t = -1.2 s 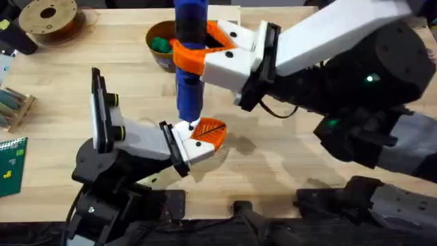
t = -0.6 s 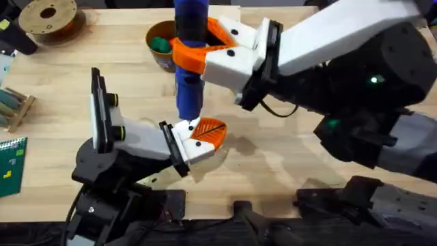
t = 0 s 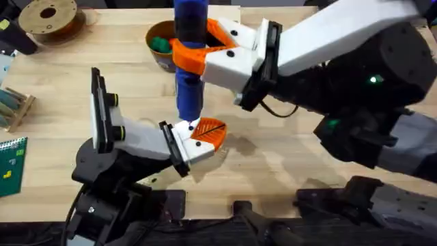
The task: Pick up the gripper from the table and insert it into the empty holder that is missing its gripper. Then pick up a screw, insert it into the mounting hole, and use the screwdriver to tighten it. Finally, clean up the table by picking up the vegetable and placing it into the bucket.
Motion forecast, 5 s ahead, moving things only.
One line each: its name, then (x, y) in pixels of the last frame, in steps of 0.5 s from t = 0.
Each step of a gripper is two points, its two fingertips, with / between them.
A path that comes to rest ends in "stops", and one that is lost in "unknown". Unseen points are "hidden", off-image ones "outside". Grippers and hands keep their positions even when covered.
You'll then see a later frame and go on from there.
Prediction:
blue electric screwdriver: (190, 48) (190, 49) (191, 50) (191, 51) (191, 51) (191, 51) (191, 51) (194, 46) (226, 36) (268, 33) hidden
robot's right gripper: (175, 31)/(175, 31) (175, 32)/(175, 32) (176, 35)/(176, 35) (176, 33)/(176, 33) (177, 30)/(177, 30) (177, 35)/(177, 35) (177, 36)/(177, 36) outside (206, 13)/(206, 13) (275, 40)/(275, 40) (280, 75)/(280, 73)

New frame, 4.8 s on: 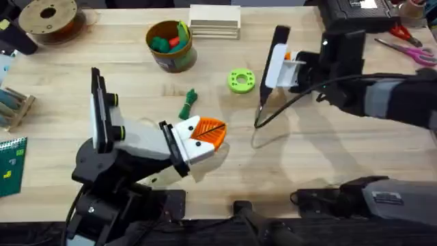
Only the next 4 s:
green toy vegetable: (188, 104) (188, 104) (188, 104) (188, 104) (188, 104) (188, 104) (188, 104) hidden (166, 39)
robot's left gripper: (225, 127)/(225, 127) (225, 127)/(225, 127) (216, 111)/(235, 144) (183, 105)/(214, 124) (156, 92)/(193, 96) (173, 96)/(202, 99) (186, 102)/(192, 103) (188, 67)/(188, 67) (167, 13)/(167, 13)
robot's right gripper: (281, 66)/(281, 66) (274, 91)/(282, 64) (261, 81)/(285, 55) (260, 67)/(290, 43) (261, 69)/(291, 52) (261, 68)/(290, 54) (261, 67)/(290, 52) (261, 60)/(291, 45) (261, 60)/(291, 45)

